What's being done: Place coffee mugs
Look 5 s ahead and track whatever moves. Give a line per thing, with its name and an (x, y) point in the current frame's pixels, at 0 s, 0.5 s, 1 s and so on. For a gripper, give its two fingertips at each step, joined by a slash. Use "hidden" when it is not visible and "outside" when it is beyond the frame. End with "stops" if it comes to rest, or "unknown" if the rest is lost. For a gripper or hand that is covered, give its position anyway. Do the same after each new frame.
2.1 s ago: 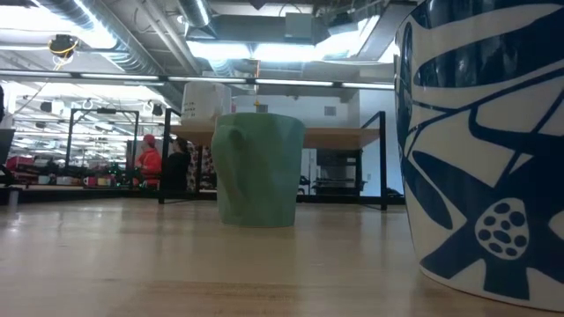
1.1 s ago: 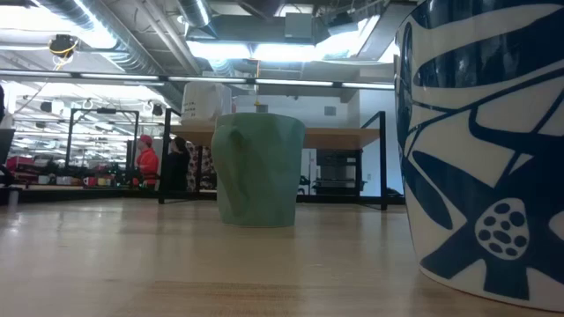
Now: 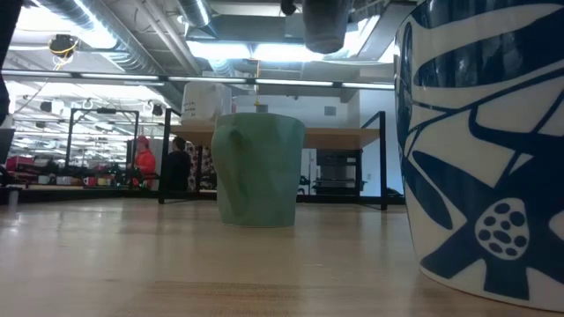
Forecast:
gray mug: (326, 22) (327, 35) (332, 52) (333, 67) (339, 96) (340, 108) stops
robot's left gripper: outside outside (360, 19)/(361, 17) (359, 41)/(361, 40) (366, 72)/(368, 71) (366, 95)/(368, 95) (362, 107)/(372, 104) (353, 99)/(364, 99) (359, 91)/(370, 92) (334, 61)/(346, 65) outside
robot's right gripper: outside outside outside outside outside outside outside outside outside (383, 8)/(382, 9) (360, 39)/(360, 39)

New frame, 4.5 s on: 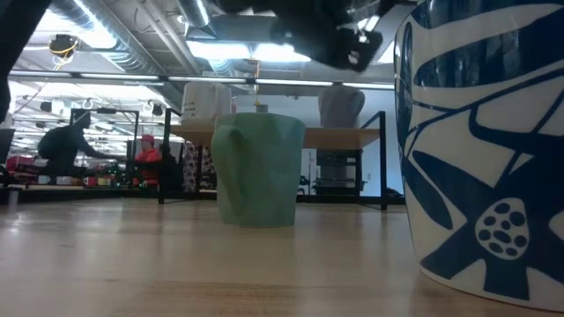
robot's left gripper: (334, 61)/(346, 65) outside outside outside outside outside outside outside outside outside outside
robot's right gripper: (383, 8)/(382, 9) (360, 39)/(360, 39) (348, 71)/(348, 71) (352, 85)/(352, 85) (359, 91)/(359, 91) (362, 90)/(362, 90) (347, 72)/(347, 72) (358, 86)/(358, 86) (340, 70)/(340, 70) outside outside

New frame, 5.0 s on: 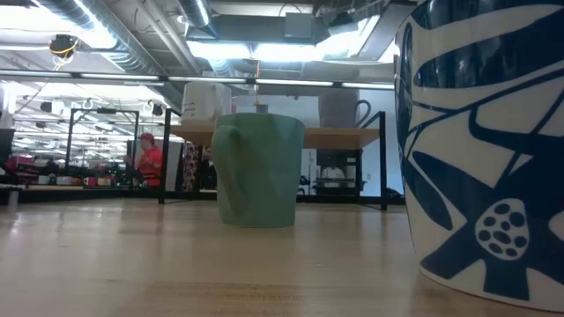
green faceted mug: (258, 169) (258, 169) (258, 169) (258, 169) (258, 169) (243, 169) (235, 170) (269, 117) (300, 54) (283, 72) (266, 90)
robot's left gripper: outside (241, 11)/outside (247, 94)/(239, 91) (210, 49)/(212, 45) (234, 95)/(224, 96) (224, 136)/(209, 139) (226, 146)/(225, 146) (269, 90)/(268, 89) (307, 29)/(308, 29) (293, 50)/(294, 50) (263, 81)/(264, 81)
robot's right gripper: outside outside/(552, 3) outside outside/(545, 15) outside/(544, 15) outside/(544, 15) outside/(544, 16) outside/(540, 16) outside/(540, 16) outside/(539, 16) outside/(530, 17)

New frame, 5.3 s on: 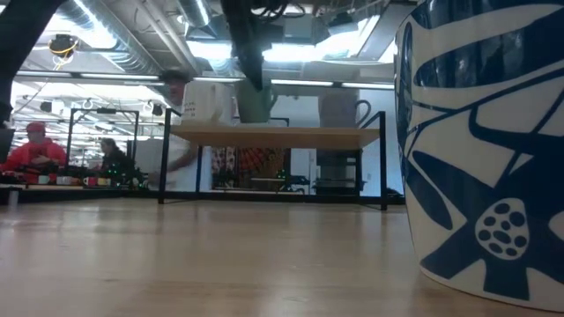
robot's left gripper: (260, 90)/(260, 90) (262, 104)/(262, 104) (260, 105)/(260, 105) (260, 103)/(260, 104) (259, 101)/(258, 102) (262, 93)/(262, 96) (267, 56)/(268, 60) outside outside outside outside
robot's right gripper: outside/(531, 17) outside/(531, 17) outside/(531, 17) outside/(531, 17) outside/(531, 17) outside/(537, 17) outside/(537, 16) outside/(558, 16) outside outside outside

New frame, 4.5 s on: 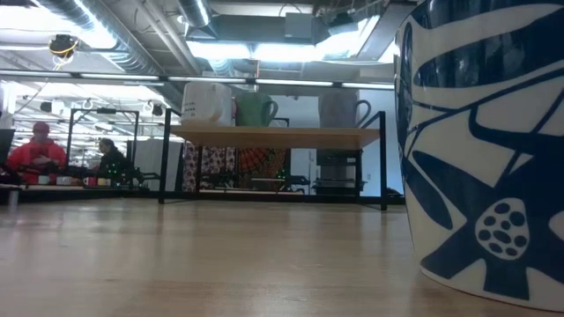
blue and white floral mug: (502, 146) (502, 146) (504, 146) (508, 146) (476, 127) (388, 81) (324, 58) (295, 72) (267, 86) (259, 97) (257, 100)
robot's left gripper: outside outside outside outside (475, 83)/(455, 73) (415, 72)/(413, 70) (308, 26)/(307, 25) (268, 72)/(268, 71) (264, 80)/(265, 80) (264, 90)/(265, 89) (263, 94)/(265, 93)

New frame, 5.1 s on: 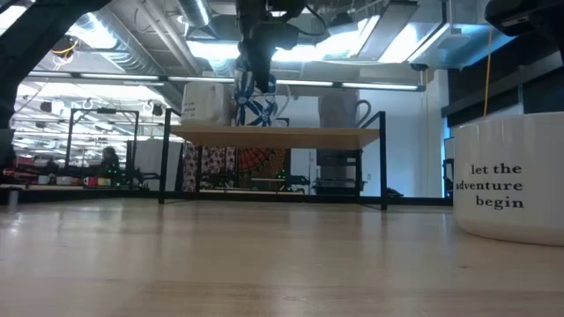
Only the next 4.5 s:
white "let the adventure begin" mug: (532, 179) (532, 179) (532, 179) (532, 179) (532, 179) (463, 179) (354, 179) (312, 179) stops
robot's left gripper: (264, 95)/(265, 94) (260, 96)/(263, 94) (256, 77)/(259, 76) outside outside outside outside outside outside (319, 93)/(312, 84)
robot's right gripper: outside outside outside outside outside outside (387, 137)/(372, 137) (483, 94)/(451, 104) outside outside

